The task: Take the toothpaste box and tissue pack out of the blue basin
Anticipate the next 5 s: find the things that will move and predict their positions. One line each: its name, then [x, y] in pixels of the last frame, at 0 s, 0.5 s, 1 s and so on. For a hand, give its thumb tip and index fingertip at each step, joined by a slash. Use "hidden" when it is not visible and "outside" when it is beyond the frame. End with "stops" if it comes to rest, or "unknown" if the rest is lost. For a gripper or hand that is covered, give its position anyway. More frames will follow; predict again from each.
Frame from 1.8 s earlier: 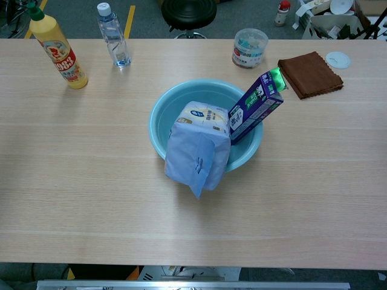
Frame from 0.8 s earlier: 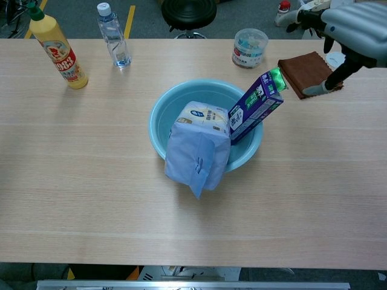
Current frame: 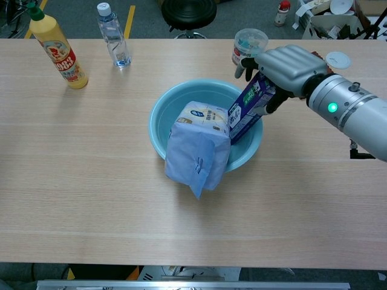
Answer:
purple toothpaste box: [252, 107] [250, 101] [301, 51] [294, 57] [280, 76] [279, 93] [278, 103] stops
light blue tissue pack: [198, 146] [198, 145] [200, 144] [200, 144] [200, 144] [200, 144] [200, 144] [200, 144] [200, 144] [194, 141] [169, 128]
blue plastic basin: [206, 126] [206, 126] [206, 126] [206, 126] [206, 126] [205, 126] [205, 126] [205, 126] [205, 126] [203, 126] [197, 125]
right robot hand: [253, 111]/[236, 77] [250, 103]/[247, 88] [311, 48]/[309, 29] [301, 56]/[301, 38] [286, 78]/[280, 48] [301, 85]/[287, 29] [322, 89]/[305, 26] [317, 121]/[288, 53] [262, 147]/[224, 89] [220, 147]/[186, 89] [193, 136]/[163, 75]

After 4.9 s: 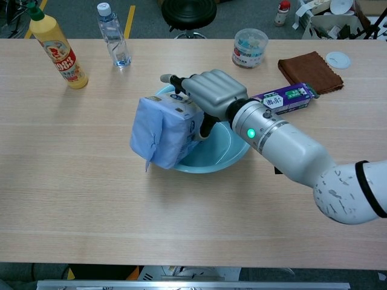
light blue tissue pack: [169, 128] [170, 127] [170, 127] [170, 127] [170, 127] [172, 127] [173, 127] [164, 120] [119, 96] [69, 76] [84, 114]
left robot hand: outside outside outside [63, 147]/[91, 67] [121, 156]/[164, 83] [150, 154]/[195, 91] [159, 153]/[193, 111] [160, 129]/[179, 101] [120, 96]/[131, 66] [67, 77]/[74, 48] [53, 116]/[62, 87]
right robot hand: [191, 139]/[161, 79] [200, 126]/[170, 60] [292, 76]/[278, 1] [353, 52]/[363, 0] outside outside outside outside outside outside outside

